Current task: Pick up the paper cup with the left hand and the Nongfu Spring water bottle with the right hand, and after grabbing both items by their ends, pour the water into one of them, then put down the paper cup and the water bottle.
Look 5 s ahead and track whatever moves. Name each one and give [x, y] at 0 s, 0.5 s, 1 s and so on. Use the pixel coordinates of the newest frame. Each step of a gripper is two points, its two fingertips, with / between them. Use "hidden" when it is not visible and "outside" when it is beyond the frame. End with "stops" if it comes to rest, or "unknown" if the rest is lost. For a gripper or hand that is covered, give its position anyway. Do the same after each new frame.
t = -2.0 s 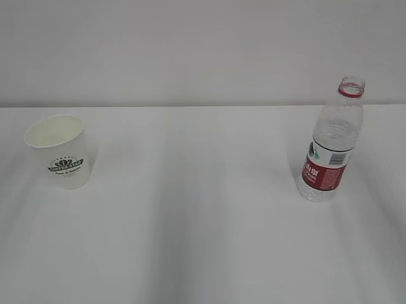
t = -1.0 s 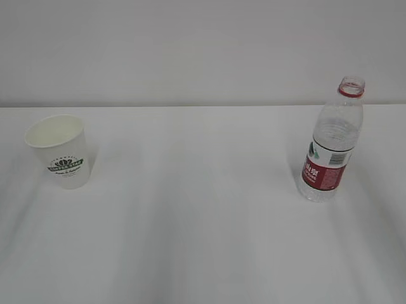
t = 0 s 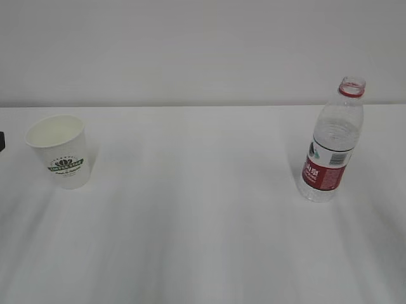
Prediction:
robot's left gripper: outside outside/[3, 146] outside/[20, 148] [9, 153]/[34, 155] [17, 162]/[41, 165] [15, 194]/[38, 198] [22, 202]/[44, 207] stops
robot's right gripper: outside outside outside [378, 160]/outside [362, 170]/[394, 166] [359, 174]/[390, 170] [359, 184]/[389, 180] [345, 192]/[373, 189] [344, 187]/[372, 184] [343, 193]/[371, 191] [345, 193]/[374, 191]

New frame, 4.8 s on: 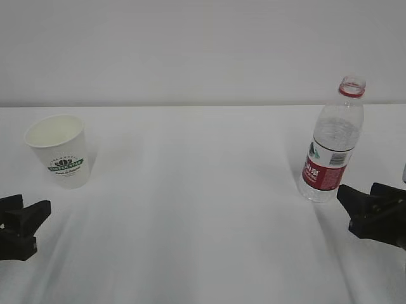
clear water bottle with red label: [332, 142] [332, 142] [332, 142] [332, 142] [332, 142] [330, 139] [327, 135] stops
robot's right gripper: [344, 194]/[373, 192] [343, 190]/[378, 188] [334, 180]/[371, 179] [323, 177]/[358, 175] [318, 169]/[352, 167] [311, 160]/[345, 157] [306, 155]/[338, 152] [303, 161]/[336, 159] [300, 153]/[333, 150] [298, 152]/[330, 149] [301, 152]/[327, 149]

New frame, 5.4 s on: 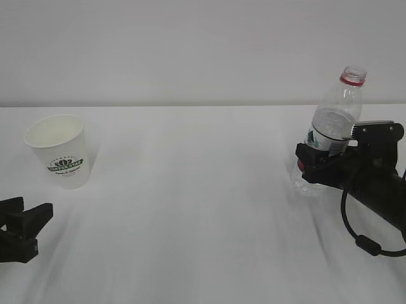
clear water bottle with red label: [329, 133] [327, 133] [329, 132] [343, 138] [358, 144] [366, 146] [369, 145] stops
robot's left gripper: [24, 204]/[48, 209] [31, 206]/[54, 212] [35, 207]/[57, 214] [35, 207]/[58, 214] [35, 207]/[58, 214] [35, 207]/[58, 214] [24, 190]/[57, 197] [25, 180]/[60, 186] [30, 181]/[62, 188] [15, 180]/[49, 183] [28, 186]/[64, 189]
robot's right gripper: [302, 152]/[326, 150] [300, 153]/[324, 150] [301, 150]/[325, 145] [312, 164]/[339, 158] [325, 165]/[354, 158] [335, 168]/[364, 161] stops

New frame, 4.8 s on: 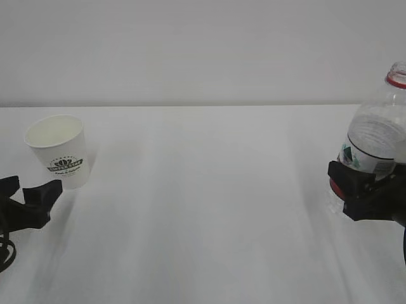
white paper cup: [62, 152] [62, 152] [63, 151] [65, 149] [67, 148] [68, 148] [69, 147] [69, 147] [71, 143] stops
robot's left gripper: [21, 183]/[58, 186] [32, 176]/[68, 178] [46, 170]/[80, 172] [52, 169]/[82, 171] [54, 169]/[80, 171] [50, 169]/[85, 171] [52, 158]/[88, 160] [56, 160]/[91, 162] [59, 153]/[94, 154] [64, 148]/[98, 150] [65, 150]/[99, 151]

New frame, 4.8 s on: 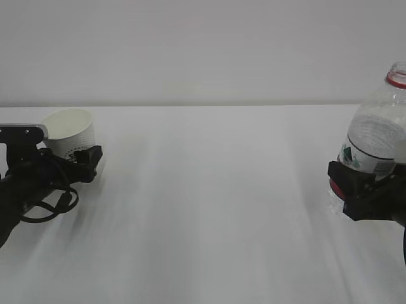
white paper cup: [74, 142] [74, 142] [73, 137] [86, 128] [103, 127] [125, 144] [151, 165] [180, 180] [196, 191] [202, 197] [213, 205]
clear water bottle with red label: [371, 144] [371, 144] [371, 144] [371, 144] [371, 144] [371, 144] [371, 144] [372, 143] [374, 141] [378, 137] [393, 140]
robot's left gripper: [65, 150]/[99, 151] [65, 150]/[98, 150] [67, 148]/[96, 148] [80, 138]/[108, 142] [104, 130]/[128, 137] [131, 145]/[149, 154] [147, 171]/[160, 185] [183, 188]/[192, 209] [208, 195]/[217, 220] [207, 198]/[217, 224] [223, 213]/[234, 242]
robot's right gripper: [335, 169]/[364, 161] [335, 169]/[364, 161] [335, 169]/[364, 161] [335, 169]/[364, 161] [335, 169]/[364, 161] [335, 169]/[364, 161] [335, 169]/[364, 161] [335, 169]/[364, 161] [335, 167]/[364, 162] [340, 163]/[370, 158] [354, 165]/[386, 158]

